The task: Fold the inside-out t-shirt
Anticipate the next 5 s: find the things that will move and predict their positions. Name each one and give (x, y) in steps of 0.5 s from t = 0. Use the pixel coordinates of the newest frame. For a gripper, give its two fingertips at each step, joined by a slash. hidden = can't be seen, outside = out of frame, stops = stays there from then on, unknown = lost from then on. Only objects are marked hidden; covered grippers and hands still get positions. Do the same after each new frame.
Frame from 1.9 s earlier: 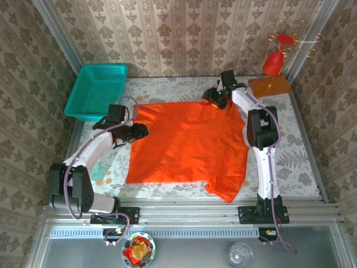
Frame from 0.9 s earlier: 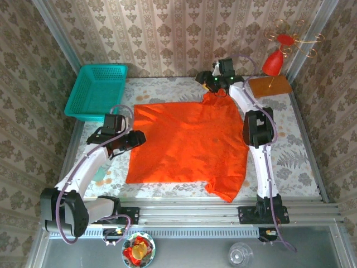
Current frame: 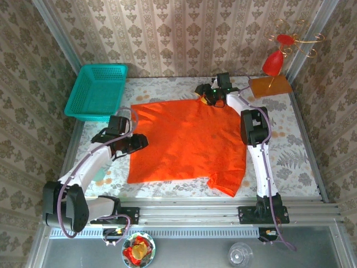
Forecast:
orange t-shirt: (190, 141) (196, 132) (197, 131) (197, 131) (197, 131) (196, 131) (196, 131) (197, 132) (197, 131) (196, 136) (195, 132)
robot's left gripper: (140, 146)/(147, 143) (139, 148)/(145, 145) (135, 155)/(139, 154) (132, 163)/(136, 161) (132, 166)/(137, 164) (135, 165)/(135, 165) (135, 165)/(135, 164) (134, 162)/(135, 162) (132, 156)/(133, 156) (128, 160)/(128, 160) (133, 148)/(133, 148)
robot's right gripper: (196, 93)/(202, 99) (208, 86)/(214, 93) (206, 78)/(213, 85) (211, 117)/(221, 121) (224, 134)/(235, 139) (231, 157)/(242, 162) (234, 183)/(243, 188) (236, 189)/(240, 191) (239, 179)/(239, 179) (250, 181)/(250, 181) (247, 158)/(247, 158)

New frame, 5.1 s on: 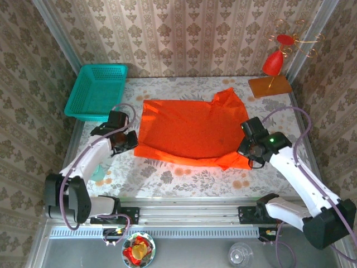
robot's left gripper: (134, 144)/(134, 144) (136, 138)/(136, 138) (137, 136)/(137, 136) (135, 133)/(139, 132) (144, 151)/(144, 150) (140, 154)/(140, 154) (138, 158)/(139, 158) stops
robot's right gripper: (247, 152)/(247, 152) (243, 136)/(243, 136) (240, 133)/(241, 133) (235, 128)/(244, 131) (227, 146)/(244, 153) (232, 150)/(247, 161) (228, 149)/(242, 160) (213, 146)/(226, 158) (211, 144)/(221, 154) (207, 130)/(214, 139) (208, 132)/(217, 142)

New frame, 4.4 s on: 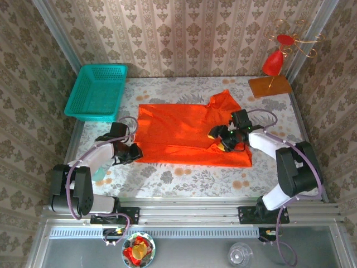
robot's left gripper: (138, 158)/(141, 156) (139, 158)/(142, 157) (137, 160)/(140, 159) (136, 162)/(139, 161) (136, 162)/(139, 161) (135, 162)/(138, 161) (135, 162)/(138, 161) (135, 162)/(137, 162) (134, 164)/(136, 163) (136, 153)/(138, 152) (137, 149)/(139, 148)
robot's right gripper: (209, 137)/(217, 145) (208, 128)/(217, 137) (203, 137)/(213, 147) (201, 133)/(211, 143) (207, 127)/(217, 135) (227, 129)/(235, 131) (232, 135)/(236, 135) (237, 133)/(238, 133) (237, 131)/(243, 132) (215, 135)/(222, 138) (203, 136)/(208, 140)

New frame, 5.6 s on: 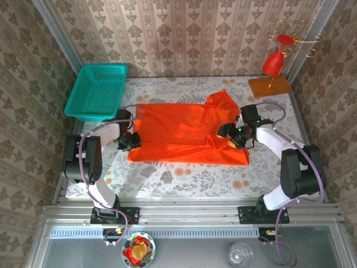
orange t-shirt: (190, 132) (190, 132) (190, 131) (190, 133) (191, 143) (192, 145) (191, 147) (188, 150) stops
robot's left gripper: (136, 148)/(138, 147) (135, 148)/(137, 147) (133, 143)/(136, 141) (136, 157)/(139, 156) (133, 170)/(135, 169) (142, 153)/(144, 152) (140, 166)/(142, 164) (135, 171)/(137, 170) (130, 138)/(135, 136) (129, 122)/(134, 122) (134, 122)/(134, 122)
robot's right gripper: (218, 136)/(228, 143) (229, 143)/(240, 152) (230, 138)/(240, 148) (225, 143)/(234, 154) (228, 156)/(237, 168) (226, 144)/(236, 155) (224, 148)/(233, 158) (221, 153)/(231, 162) (226, 135)/(238, 142) (226, 132)/(238, 139) (226, 132)/(237, 139)

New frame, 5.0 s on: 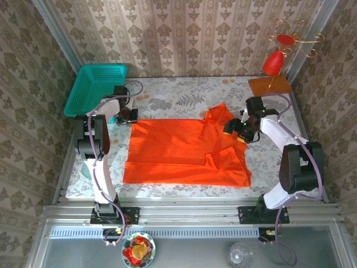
robot's right gripper: (226, 132)/(237, 139) (225, 132)/(237, 138) (225, 131)/(237, 137) (225, 131)/(237, 137) (225, 131)/(237, 137) (225, 123)/(237, 128) (224, 111)/(230, 111) (223, 107)/(228, 107) (222, 107)/(223, 107) (229, 101)/(230, 100) (239, 102)/(239, 102)

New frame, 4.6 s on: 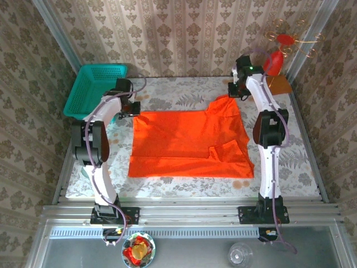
orange t-shirt: (192, 142) (192, 147) (192, 151) stops
robot's left gripper: (135, 114)/(136, 114) (133, 119)/(133, 119) (132, 137)/(132, 137) (127, 145)/(133, 144) (136, 144)/(139, 144) (140, 146)/(142, 145) stops
robot's right gripper: (233, 96)/(233, 96) (240, 108)/(240, 108) (243, 136)/(243, 136) (240, 148)/(247, 150) (226, 144)/(232, 145) (214, 150)/(219, 149) (213, 154)/(220, 152) (216, 155)/(217, 155) (210, 155)/(214, 154) (213, 143)/(219, 144) (221, 158)/(230, 160)

